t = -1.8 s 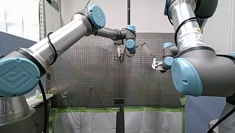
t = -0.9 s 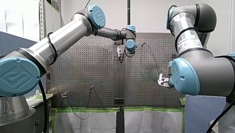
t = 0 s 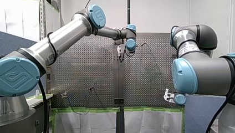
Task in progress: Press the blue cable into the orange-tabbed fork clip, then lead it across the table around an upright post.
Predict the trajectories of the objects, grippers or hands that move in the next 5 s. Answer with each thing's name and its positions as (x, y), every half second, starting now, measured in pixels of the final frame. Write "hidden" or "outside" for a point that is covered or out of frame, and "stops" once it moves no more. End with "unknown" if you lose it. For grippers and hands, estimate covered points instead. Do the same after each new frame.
robot's left gripper: (132, 50) (132, 50) (132, 49) (135, 49) (136, 49) (139, 42) (143, 45) (143, 42) (143, 43) (140, 43) (139, 43)
robot's right gripper: (176, 98) (177, 108) (178, 111) stops

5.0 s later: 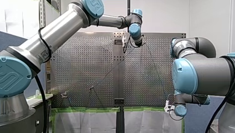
robot's left gripper: (139, 43) (138, 40) (134, 33) (130, 25) (126, 17) (121, 8) (116, 5) (115, 15) (113, 29) (112, 37) (114, 52)

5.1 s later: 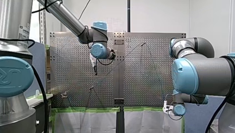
robot's left gripper: (113, 54) (110, 61) (104, 68) (100, 72) stops

